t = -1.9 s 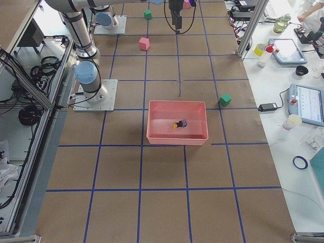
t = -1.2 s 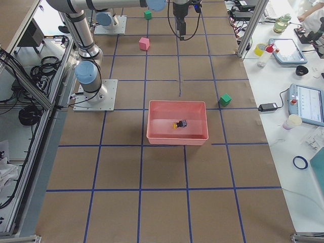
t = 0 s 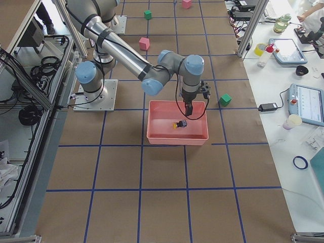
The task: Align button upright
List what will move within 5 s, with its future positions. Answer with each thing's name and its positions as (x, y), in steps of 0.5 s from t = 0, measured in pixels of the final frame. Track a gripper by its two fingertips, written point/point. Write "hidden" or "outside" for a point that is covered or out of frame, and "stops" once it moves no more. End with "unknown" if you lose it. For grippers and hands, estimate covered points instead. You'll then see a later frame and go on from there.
black push button with yellow cap: (180, 124) (180, 124) (180, 124) (180, 124) (180, 124) (180, 124) (180, 124) (181, 123) (184, 118) (188, 107) (190, 72)
robot's right gripper: (185, 103)/(187, 116) (183, 111)/(185, 124) (181, 111)/(183, 124) (180, 112)/(182, 125) (179, 113)/(183, 126) (179, 114)/(183, 127) (179, 115)/(182, 127) (179, 119)/(181, 125) (182, 118)/(184, 124) (189, 105)/(192, 112) (196, 67)/(198, 73)

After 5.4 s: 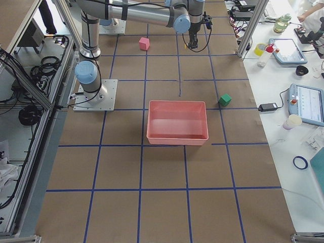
black push button with yellow cap: (191, 46) (185, 46) (182, 48) (181, 51) stops
robot's left gripper: outside outside outside outside outside outside outside/(175, 5) (176, 9)/(176, 15) (179, 22)/(180, 28) (179, 36)/(180, 42) (178, 44)/(179, 50)
robot's right gripper: (191, 45)/(193, 49) (183, 42)/(184, 46) (182, 48)/(184, 52) (182, 49)/(183, 53) (182, 45)/(184, 53) (190, 41)/(195, 50) (180, 27)/(184, 38) (175, 23)/(179, 33) (180, 24)/(184, 34) (180, 26)/(184, 36) (177, 27)/(181, 37)

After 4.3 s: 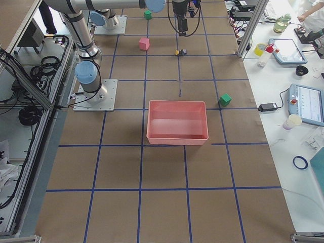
black push button with yellow cap: (181, 52) (181, 52) (181, 52) (181, 51) (180, 47) (180, 44) (178, 44) (176, 45) (174, 46) stops
robot's left gripper: (179, 30)/(180, 36) (178, 41)/(179, 47) (178, 46)/(179, 52) (176, 50)/(177, 55) (175, 52)/(175, 55) (174, 45)/(176, 48) (174, 44)/(178, 45) stops
robot's right gripper: (180, 26)/(184, 36) (179, 27)/(182, 37) (176, 28)/(180, 38) (176, 28)/(180, 38) (176, 28)/(180, 38) (177, 29)/(180, 39) (177, 29)/(180, 39) (177, 30)/(180, 40) (175, 31)/(179, 41) stops

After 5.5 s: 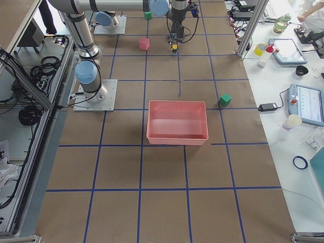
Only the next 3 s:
robot's left gripper: (172, 47)/(177, 47) (172, 47)/(177, 47) (171, 44)/(181, 43) (179, 27)/(191, 26) (185, 13)/(194, 12) outside/(184, 3) outside

